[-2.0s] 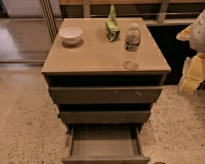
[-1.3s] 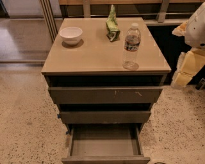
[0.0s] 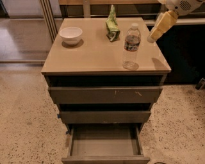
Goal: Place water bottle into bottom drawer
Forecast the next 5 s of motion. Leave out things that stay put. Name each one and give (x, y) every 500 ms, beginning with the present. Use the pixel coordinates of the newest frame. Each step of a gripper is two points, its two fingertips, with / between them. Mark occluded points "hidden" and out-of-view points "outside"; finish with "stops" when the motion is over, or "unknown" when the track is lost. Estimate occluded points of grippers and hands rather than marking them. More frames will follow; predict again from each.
white robot gripper with yellow fingers: (150, 40)/(158, 0) (148, 45)/(156, 7) (143, 48)/(151, 13) (138, 50)/(145, 17) (134, 54)/(141, 21) (130, 55)/(138, 24) (126, 55)/(134, 25) (124, 51)/(131, 30) (124, 47)/(129, 34) (125, 47)/(129, 35) (126, 50)/(131, 36)

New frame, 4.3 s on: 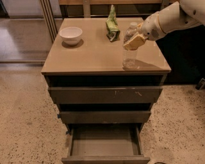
clear plastic water bottle: (131, 46) (132, 48) (134, 49) (135, 52) (135, 55) (135, 73) (136, 99) (135, 113) (135, 118) (131, 123) (128, 129)
white robot gripper with yellow fingers: (124, 47)/(128, 35) (125, 49)/(130, 36) (127, 51)/(132, 37) (128, 55)/(134, 39) (128, 59)/(135, 41) (128, 77)/(133, 59) (129, 102)/(135, 86) (129, 116)/(134, 101) (129, 120)/(134, 106) (126, 127)/(130, 112) (122, 133)/(126, 119)

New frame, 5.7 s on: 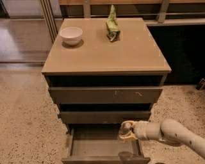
clear plastic water bottle: (125, 133) (121, 133) (116, 135) (115, 135) (115, 138) (114, 140) (115, 142) stops
white robot gripper with yellow fingers: (119, 137)/(122, 124) (116, 138)/(118, 125) (112, 140)/(112, 129) (112, 141)/(112, 129) (111, 142)/(111, 131) (111, 144)/(111, 133) (111, 145)/(111, 135) stops

